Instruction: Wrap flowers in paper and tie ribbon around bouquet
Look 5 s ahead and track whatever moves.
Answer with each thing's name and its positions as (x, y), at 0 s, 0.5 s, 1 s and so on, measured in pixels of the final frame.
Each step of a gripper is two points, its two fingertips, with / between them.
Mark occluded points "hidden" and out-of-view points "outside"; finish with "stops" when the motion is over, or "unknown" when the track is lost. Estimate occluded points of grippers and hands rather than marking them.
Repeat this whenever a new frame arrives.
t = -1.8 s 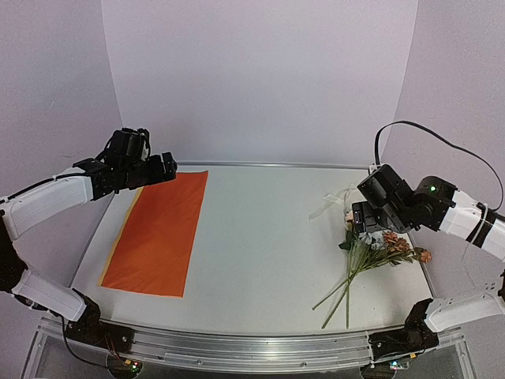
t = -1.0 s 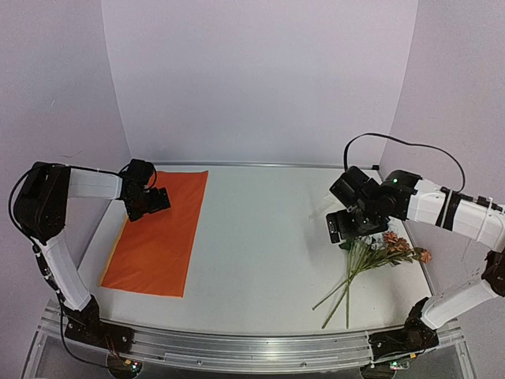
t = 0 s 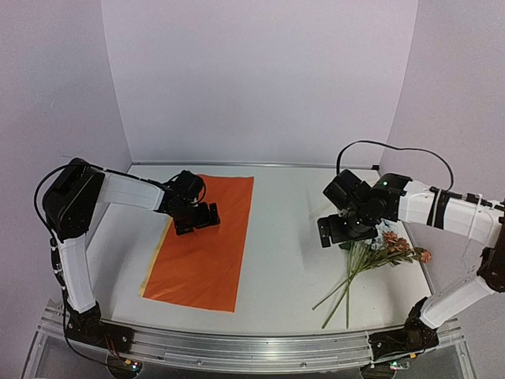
orange and yellow wrapping paper: (203, 241) (203, 241) (203, 241) (206, 240) (216, 239) (223, 239) (221, 236) (210, 226) (190, 220) (186, 220) (195, 224)
left gripper: (178, 235)/(219, 223) (156, 221)/(202, 207) (157, 232)/(193, 221) (162, 238)/(188, 231) (174, 238)/(189, 233) (182, 237)/(191, 234) (193, 230)/(197, 227) (188, 214)/(190, 211) (194, 181)/(196, 178) (230, 182)/(233, 180) (268, 200)/(270, 197)
right gripper: (324, 247)/(353, 243) (302, 252)/(334, 253) (286, 256)/(317, 261) (271, 258)/(301, 266) (259, 256)/(287, 266) (255, 256)/(275, 264) (253, 255)/(266, 261) (239, 252)/(251, 258) (223, 250)/(242, 261) (250, 231)/(274, 243) (289, 218)/(317, 228)

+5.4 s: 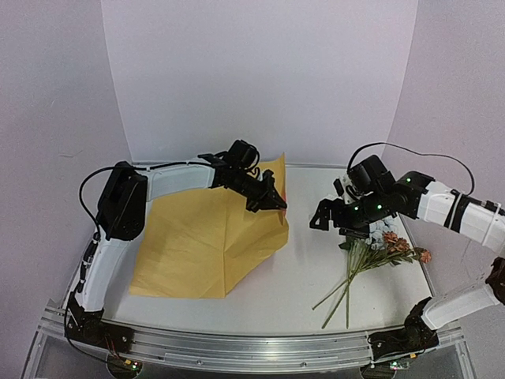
orange and yellow wrapping paper: (204, 229) (212, 233) (219, 237) (219, 237) (219, 236) (222, 232) (226, 227) (229, 222) (229, 222) (229, 222) (227, 227)
left gripper: (285, 208)/(287, 206) (251, 208)/(264, 198) (210, 217)/(231, 202) (168, 245)/(187, 229) (161, 245)/(180, 227) (163, 232)/(180, 215) (169, 217)/(184, 200) (178, 201)/(194, 188) (191, 201)/(212, 192) (212, 224)/(234, 217) (213, 244)/(234, 239)
right gripper: (310, 227)/(339, 233) (305, 240)/(334, 247) (293, 249)/(320, 255) (270, 246)/(289, 248) (263, 250)/(280, 251) (263, 266)/(279, 265) (248, 274)/(265, 272) (240, 255)/(263, 257) (267, 225)/(297, 232) (303, 226)/(334, 233) (311, 230)/(342, 236)

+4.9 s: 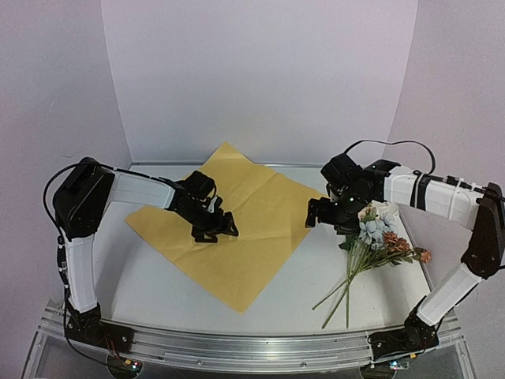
orange and yellow wrapping paper: (230, 223) (220, 236) (215, 242) (217, 239) (217, 239) (217, 239) (219, 240) (227, 241) (238, 247) (246, 249) (247, 247)
bunch of artificial flowers: (369, 252) (369, 252) (369, 252) (369, 252) (369, 252) (373, 249) (377, 229) (376, 204) (373, 201) (365, 204) (352, 200)
left gripper: (217, 241)/(238, 235) (202, 254)/(224, 250) (200, 254)/(221, 253) (203, 247)/(223, 245) (204, 243)/(224, 241) (211, 233)/(231, 230) (224, 238)/(244, 234) (239, 245)/(258, 243) (253, 256)/(272, 258) (264, 257)/(283, 260) (265, 252)/(282, 257)
right gripper: (306, 227)/(337, 234) (326, 238)/(356, 243) (342, 253)/(371, 259) (342, 262)/(371, 275) (339, 265)/(359, 277) (349, 267)/(357, 272) (360, 252)/(365, 255) (368, 234)/(373, 236) (369, 232)/(374, 234) (362, 233)/(368, 235) (349, 229)/(354, 231)

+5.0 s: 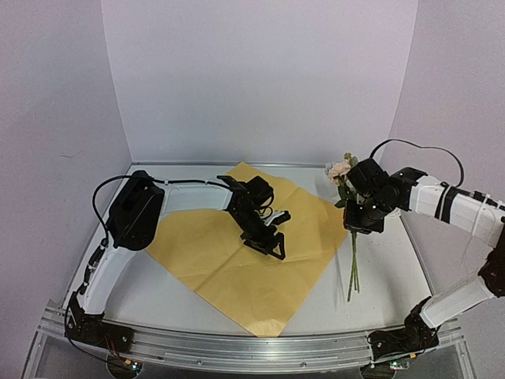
bunch of artificial flowers: (354, 201) (314, 186) (264, 175) (250, 170) (245, 188) (245, 189) stops
left gripper: (267, 254)/(284, 259) (236, 227)/(256, 230) (166, 238)/(187, 232) (161, 240)/(180, 236) (159, 236)/(178, 232) (158, 229)/(176, 225) (166, 225)/(185, 221) (178, 231)/(196, 226) (178, 238)/(195, 234) (178, 241)/(194, 236) (178, 242)/(193, 238)
right gripper: (351, 231)/(357, 232) (314, 211)/(319, 212) (264, 200)/(269, 201) (246, 193)/(251, 194) (241, 205)/(248, 206) (243, 206)/(260, 210) (250, 210)/(270, 213) (242, 227)/(261, 226) (247, 235)/(262, 233) (251, 237)/(262, 237) (251, 240)/(258, 240)

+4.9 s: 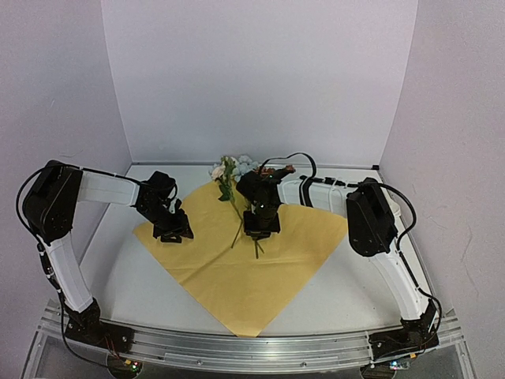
left gripper: (178, 242)/(193, 238) (182, 238)/(198, 233) (204, 217)/(222, 212) (218, 214)/(236, 211) (223, 221)/(239, 219) (229, 227)/(243, 226) (238, 230)/(243, 229) (237, 233)/(243, 232) (231, 238)/(247, 235) (213, 237)/(232, 233) (200, 242)/(220, 238)
right gripper: (253, 239)/(258, 239) (254, 239)/(266, 240) (293, 237)/(305, 239) (306, 257)/(317, 258) (306, 257)/(317, 258) (306, 257)/(316, 258) (306, 257)/(316, 258) (306, 257)/(317, 258) (303, 257)/(318, 260) (296, 276)/(321, 284) (277, 298)/(300, 310)

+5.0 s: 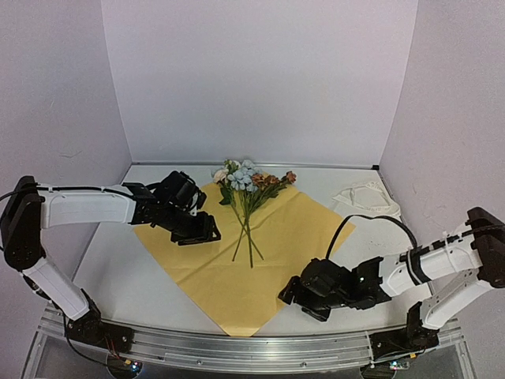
orange and yellow wrapping paper: (242, 249) (242, 249) (242, 249) (241, 239) (242, 238) (242, 237) (242, 237) (242, 237) (242, 237) (243, 233) (243, 231)
left gripper: (200, 242)/(220, 238) (199, 243)/(219, 238) (202, 246)/(220, 239) (204, 255)/(224, 244) (197, 273)/(219, 261) (209, 291)/(219, 272) (223, 304)/(223, 280) (230, 303)/(228, 282) (233, 299)/(234, 294) (236, 282)/(237, 279) (241, 238)/(243, 235)
right gripper: (279, 297)/(302, 310) (256, 308)/(270, 321) (250, 315)/(255, 320) (243, 294)/(246, 297) (244, 284)/(246, 288) (246, 282)/(248, 285) (247, 281)/(249, 284) (246, 280)/(249, 284) (245, 280)/(252, 290) (282, 265)/(305, 281) (302, 249)/(324, 258)

